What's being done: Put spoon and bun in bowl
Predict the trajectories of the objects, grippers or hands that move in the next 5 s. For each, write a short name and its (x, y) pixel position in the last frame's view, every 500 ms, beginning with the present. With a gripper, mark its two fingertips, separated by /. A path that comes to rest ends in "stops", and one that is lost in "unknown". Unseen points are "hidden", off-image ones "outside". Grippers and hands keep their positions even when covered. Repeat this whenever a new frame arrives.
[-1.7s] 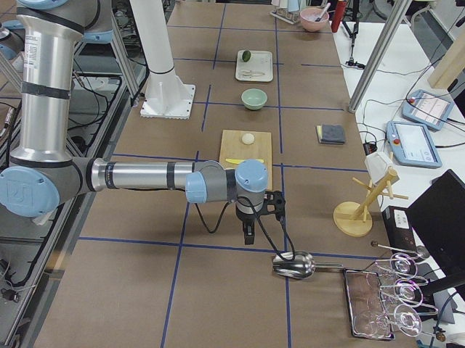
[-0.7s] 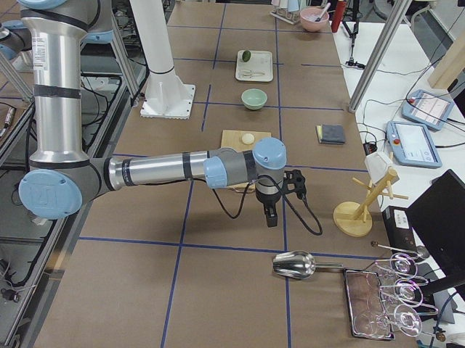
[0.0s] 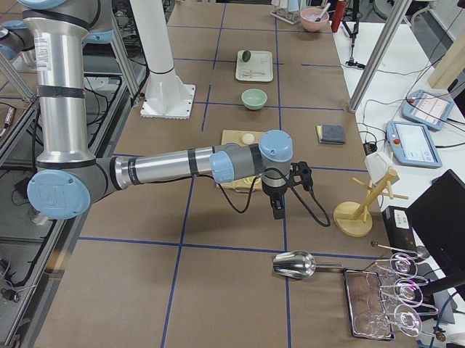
white spoon: (252, 73) (252, 73) (252, 73) (252, 73) (252, 73) (252, 73) (253, 74) (255, 76) (258, 77) (259, 82) (259, 89)
robot's left gripper: outside (276, 11)/(269, 16) (267, 38)/(265, 43) (262, 59)/(262, 65) (256, 67)/(256, 74) (254, 71)/(254, 77) (255, 74)/(255, 75) (256, 74)/(256, 75) (259, 76)/(260, 77) (262, 85)/(264, 86) (261, 89)/(262, 91)

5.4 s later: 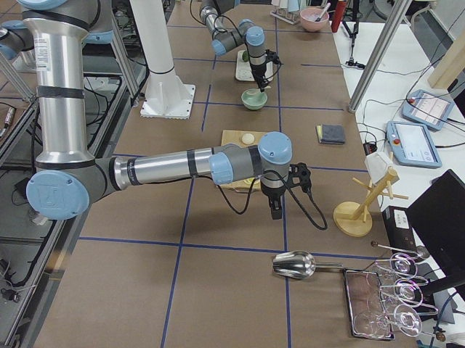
robot's left gripper: (259, 91)/(261, 93) (258, 90)/(260, 94) (255, 74)/(255, 83) (272, 41)/(266, 51) (286, 8)/(281, 17) outside outside outside stops
robot's right gripper: (271, 192)/(275, 216) (271, 192)/(275, 216) (272, 179)/(278, 202) (270, 157)/(277, 177) (267, 131)/(271, 149) (259, 119)/(262, 134) (246, 118)/(249, 131) (244, 124)/(247, 136) (249, 130)/(252, 141) (251, 133)/(254, 142) (252, 134)/(253, 139)

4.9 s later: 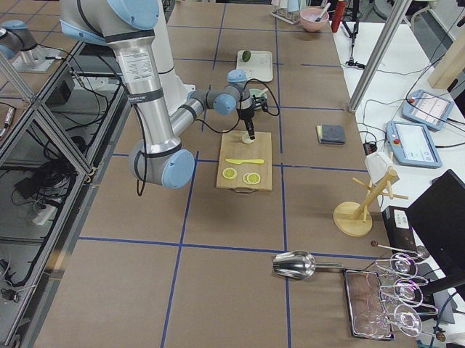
round white bun: (248, 138) (251, 121) (253, 104) stops
robot's right gripper: (252, 135)/(253, 140) (253, 128)/(254, 129) (256, 106)/(257, 107) (259, 90)/(259, 91) (259, 91)/(259, 94) (259, 86)/(260, 96) (273, 95)/(277, 106) (289, 137)/(299, 152) (266, 198)/(273, 219) (251, 212)/(255, 236) (249, 219)/(252, 243)

